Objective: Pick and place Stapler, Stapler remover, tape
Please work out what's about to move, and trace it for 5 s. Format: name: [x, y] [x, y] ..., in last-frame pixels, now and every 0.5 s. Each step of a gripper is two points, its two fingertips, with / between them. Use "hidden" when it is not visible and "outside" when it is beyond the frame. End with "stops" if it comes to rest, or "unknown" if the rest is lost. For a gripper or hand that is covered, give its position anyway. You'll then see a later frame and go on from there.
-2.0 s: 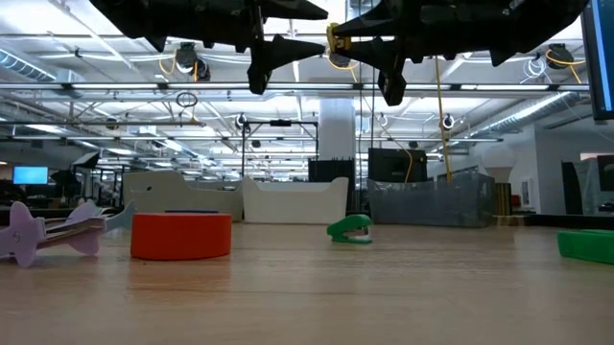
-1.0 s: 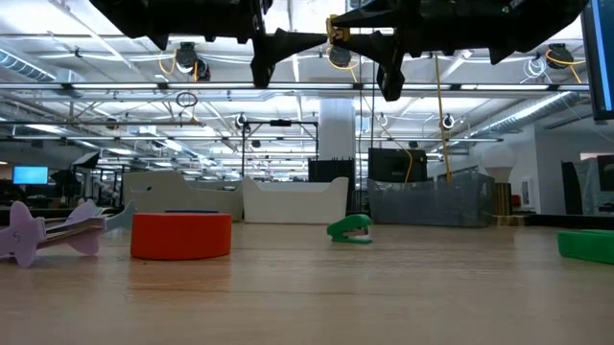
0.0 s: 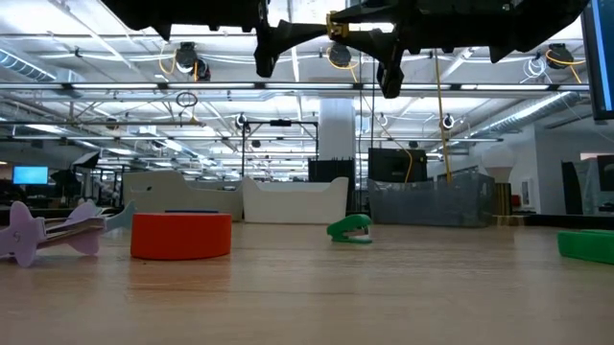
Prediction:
yellow staple remover: [337, 26] [337, 25] [338, 25] [337, 33] [337, 27] [337, 25] [337, 26] [322, 41] [256, 84] [189, 127] hidden
robot's left gripper: [330, 27]/outside [328, 35]/outside [358, 42]/outside [344, 31]/outside [342, 42]/outside [344, 37]/outside [344, 28]/[346, 4] [339, 40]/[340, 30] [271, 100]/[274, 94] [195, 130]/[198, 129] [165, 170]/[168, 171]
robot's right gripper: [329, 25]/[329, 37] [329, 22]/[329, 34] [329, 23]/[329, 35] [330, 34]/[330, 45] [329, 22]/[329, 33] [329, 22]/[329, 34] [329, 22]/[329, 34] [332, 28]/[331, 46] [358, 66]/[356, 93] stops

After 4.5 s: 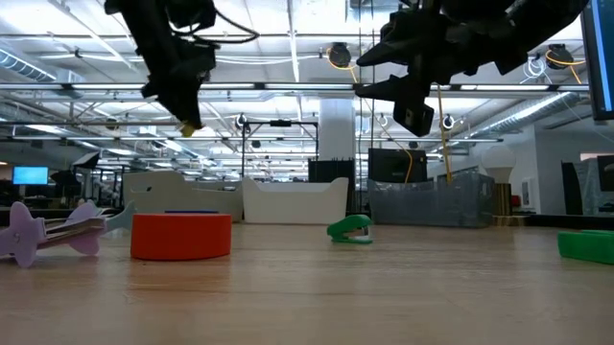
robot's left gripper: [195, 130]/[198, 129] [165, 170]/[168, 171] [160, 176]/[160, 177] [152, 191]/[152, 192] [151, 192]/[151, 193] [161, 180]/[164, 182] [185, 130]/[194, 125] [173, 86]/[178, 68] [166, 80]/[162, 55] [143, 88]/[134, 63] [137, 109]/[130, 85]
robot's right gripper: [357, 67]/[357, 94] [356, 66]/[357, 93] [356, 66]/[356, 93] [356, 66]/[357, 94] [356, 66]/[356, 94] [355, 65]/[356, 92] [355, 65]/[356, 92] [391, 38]/[380, 71] [415, 61]/[407, 95] [477, 55]/[471, 90] [578, 48]/[611, 82]

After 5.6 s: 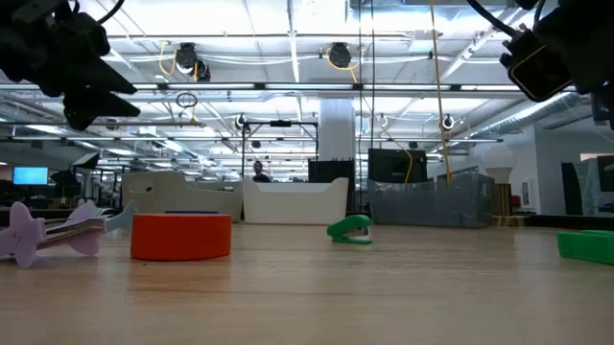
robot's left gripper: [140, 115]/[135, 94] [135, 123]/[129, 106] stops
robot's right gripper: [583, 92]/outside [552, 67]/[590, 92] [577, 164]/outside [578, 204]/outside [567, 232]/[612, 245] [547, 237]/[588, 248] [551, 239]/[591, 249] [575, 243]/outside [590, 244]/outside [580, 254]/outside [586, 258]/outside

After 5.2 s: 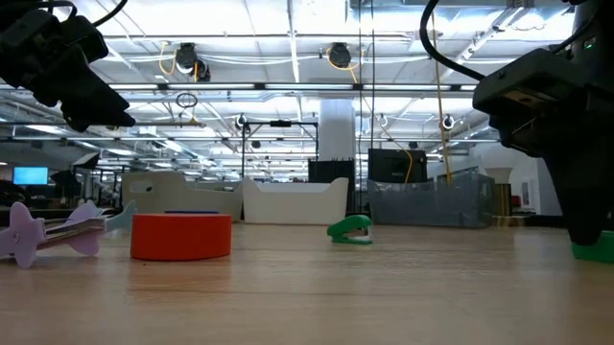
flat green stapler: [600, 246] [602, 247] [610, 246] [611, 245] [607, 247] [604, 248] [604, 248] [605, 248] [608, 245] [457, 192] [355, 138]
robot's left gripper: [134, 124]/[127, 109] [134, 124]/[127, 109] [134, 124]/[128, 108] [134, 124]/[128, 108] [134, 124]/[128, 108] [134, 124]/[128, 108] [134, 124]/[128, 108] [134, 124]/[128, 108] [141, 113]/[134, 94] [158, 65]/[152, 39] [177, 58]/[173, 28]
robot's right gripper: [588, 259]/outside outside outside outside outside outside outside outside outside [471, 211]/[482, 220] [329, 127]/[334, 137]

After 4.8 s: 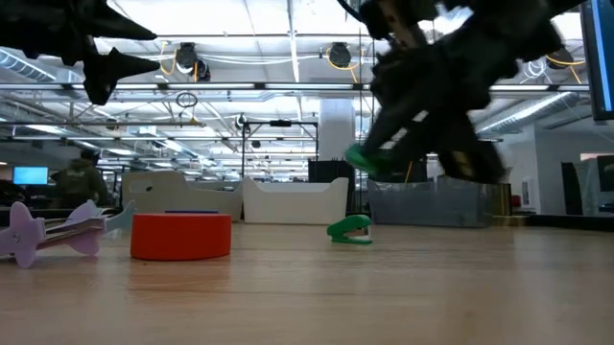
flat green stapler: [371, 161] [337, 111] [302, 61] [301, 50] [300, 40] [300, 41] [300, 41] [300, 45] [277, 70] [241, 107] [204, 145]
robot's left gripper: [162, 66]/[157, 39] [200, 57]/[197, 26] [239, 48]/[239, 16] [291, 52]/[295, 23] [298, 57]/[301, 25] [302, 50]/[304, 17] [303, 42]/[304, 25] [303, 39]/[304, 27] [299, 72]/[300, 61] [249, 122]/[253, 118] [199, 144]/[204, 144]
robot's right gripper: [363, 156]/[370, 167] [319, 103]/[322, 112] [298, 61]/[299, 70] [297, 44]/[297, 54] [298, 43]/[298, 52] [298, 43]/[298, 52] [297, 42]/[297, 51] [297, 39]/[297, 54] [322, 83]/[324, 107] [340, 86]/[341, 112] [340, 86]/[340, 111]

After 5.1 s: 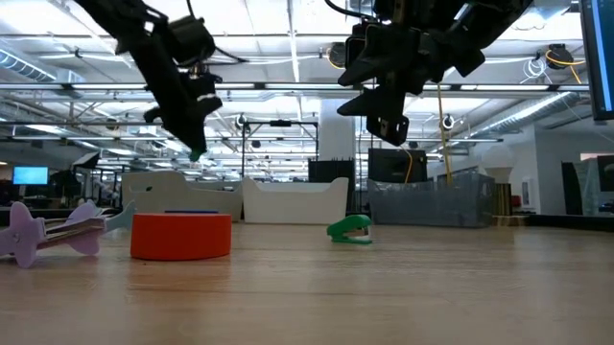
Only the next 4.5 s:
flat green stapler: [197, 152] [209, 177] hidden hidden hidden hidden hidden hidden hidden hidden
robot's left gripper: [201, 152]/[205, 152] [212, 178]/[217, 178] [222, 196]/[227, 196] [224, 204]/[228, 204] [223, 206]/[228, 206] [223, 203]/[235, 203] [233, 141]/[245, 135] [238, 55]/[242, 32] [209, 59]/[211, 34] [186, 70]/[182, 41]
robot's right gripper: [339, 85]/[340, 111] [339, 85]/[340, 111] [338, 85]/[340, 111] [338, 85]/[340, 111] [339, 85]/[340, 111] [339, 85]/[340, 111] [341, 81]/[342, 108] [342, 82]/[342, 108] [344, 79]/[343, 106] [379, 92]/[374, 119]

